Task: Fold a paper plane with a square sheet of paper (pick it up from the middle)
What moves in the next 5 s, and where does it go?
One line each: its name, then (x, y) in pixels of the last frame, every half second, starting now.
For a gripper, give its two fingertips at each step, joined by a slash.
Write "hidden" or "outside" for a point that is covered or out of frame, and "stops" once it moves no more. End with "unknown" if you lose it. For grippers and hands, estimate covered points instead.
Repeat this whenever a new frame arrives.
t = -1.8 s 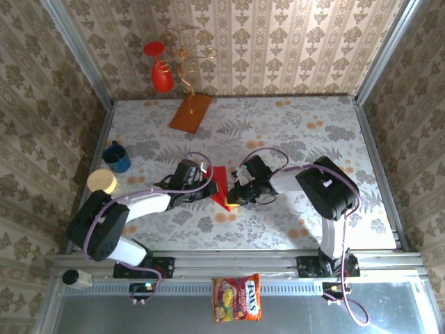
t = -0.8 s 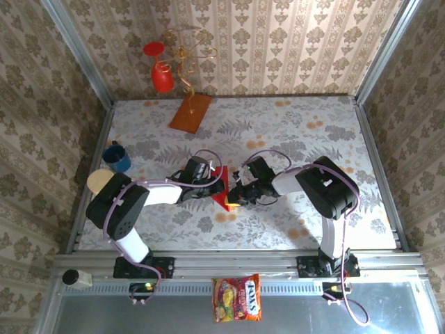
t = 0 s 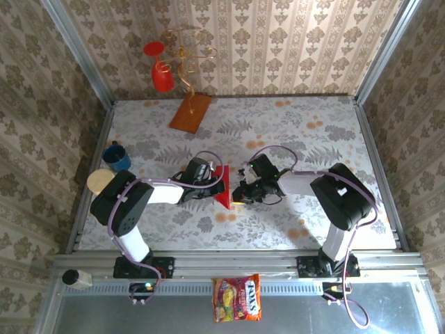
red folded paper: (220, 184) (219, 184) (219, 184) (219, 183) (216, 180) (208, 173) (212, 184) (216, 197) stops
robot's left gripper: (224, 187)/(224, 187) (224, 186)/(224, 186) (223, 186)/(224, 186) (220, 180)/(220, 180) (218, 173)/(218, 173) (204, 162)/(204, 162) (212, 178)/(212, 178) (215, 187)/(215, 187) (212, 188)/(212, 188) (215, 186)/(215, 185) (214, 192)/(214, 192)
robot's right gripper: (233, 203)/(233, 203) (221, 200)/(221, 200) (226, 203)/(226, 203) (227, 203)/(227, 203) (227, 203)/(227, 203) (228, 203)/(228, 203) (232, 202)/(232, 202) (220, 204)/(220, 204) (223, 207)/(223, 207) stops

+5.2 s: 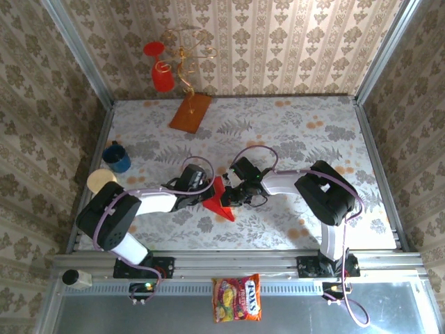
robot's left gripper: (212, 190)/(212, 190) (208, 185)/(208, 184) (207, 183)/(207, 183) (201, 178)/(202, 178) (192, 171)/(192, 171) (212, 187)/(212, 187) (214, 186)/(214, 186) (213, 186)/(214, 186) (213, 186)/(213, 186) (213, 186)/(213, 186) (210, 183)/(210, 183)
robot's right gripper: (224, 208)/(224, 208) (224, 208)/(224, 208) (223, 207)/(223, 207) (223, 207)/(223, 207) (223, 207)/(223, 207) (222, 207)/(222, 207) (225, 211)/(225, 211) (224, 216)/(224, 216) (225, 220)/(225, 220) (227, 224)/(227, 224) (232, 232)/(232, 232)

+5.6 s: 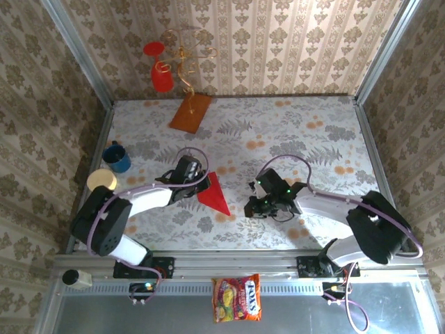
red folded paper: (211, 193) (211, 193) (213, 190) (213, 188) (212, 187) (230, 171) (258, 171) (266, 182) (263, 188) stops
robot's left gripper: (207, 181)/(207, 181) (208, 183)/(208, 183) (209, 182)/(209, 182) (209, 182)/(209, 182) (209, 182)/(209, 181) (196, 174)/(196, 174) (191, 175)/(191, 175) (187, 177)/(187, 177) (185, 176)/(185, 176) (229, 180)/(229, 180) (264, 192)/(264, 192)
robot's right gripper: (246, 216)/(246, 216) (232, 212)/(236, 213) (227, 212)/(233, 213) (223, 203)/(229, 205) (220, 199)/(223, 200) (234, 188)/(234, 188) (279, 181)/(279, 181) (266, 200)/(269, 197) (242, 202)/(251, 198) (278, 191)/(280, 191) (285, 192)/(286, 193)

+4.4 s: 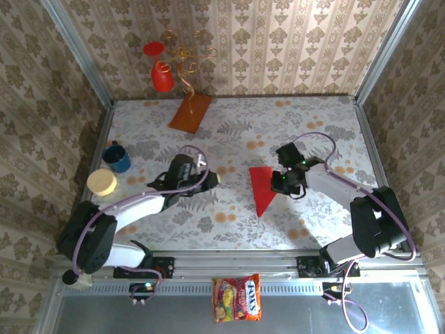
red folded paper: (263, 188) (264, 188) (261, 187) (252, 187) (243, 190) stops
robot's left gripper: (218, 178)/(218, 178) (262, 191)/(262, 191) (260, 192)/(260, 192) (246, 191)/(246, 191) (238, 195)/(238, 195) (238, 196)/(238, 196) (237, 196)/(237, 196) (237, 196)/(237, 196) (234, 195)/(235, 195) (235, 211)/(235, 211) (229, 209)/(229, 209)
robot's right gripper: (274, 191)/(275, 191) (286, 191)/(288, 192) (281, 197)/(284, 199) (269, 199)/(275, 203) (257, 203)/(265, 207) (253, 203)/(260, 208) (251, 201)/(256, 205) (245, 196)/(250, 199) (251, 203)/(251, 203) stops

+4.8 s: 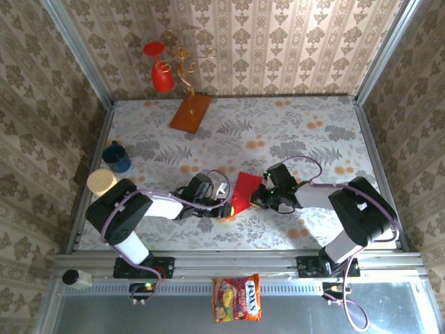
robot's left gripper: (233, 212)/(233, 212) (229, 203)/(229, 203) (238, 205)/(245, 211) (238, 209)/(245, 216) (238, 208)/(241, 211) (239, 209)/(240, 209) (235, 201)/(242, 208) (238, 203)/(246, 213) (238, 205)/(242, 210) (241, 209)/(241, 209) (238, 207)/(238, 207)
robot's right gripper: (251, 203)/(251, 203) (252, 202)/(252, 202) (252, 201)/(252, 201) (252, 200)/(252, 200) (252, 200)/(252, 200) (253, 200)/(253, 200) (253, 200)/(253, 200) (253, 200)/(253, 200) (253, 199)/(253, 199) (252, 199)/(255, 201) (265, 190)/(270, 193)

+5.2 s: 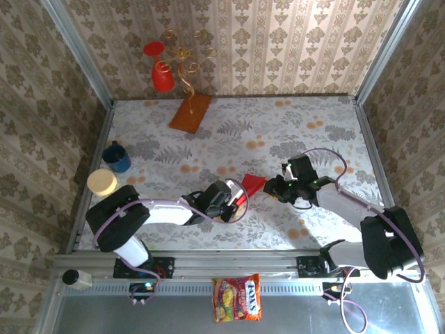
robot's left gripper: (237, 206)/(237, 206) (240, 209)/(240, 209) (242, 208)/(242, 208) (244, 207)/(244, 207) (244, 207)/(244, 207) (244, 207)/(244, 207) (244, 207)/(244, 207) (237, 202)/(240, 203) (250, 209)/(250, 209) (246, 210)/(246, 210) (239, 216)/(239, 216)
robot's right gripper: (264, 192)/(268, 195) (251, 199)/(255, 200) (253, 192)/(255, 193) (250, 196)/(252, 197) (248, 197)/(249, 198) stops

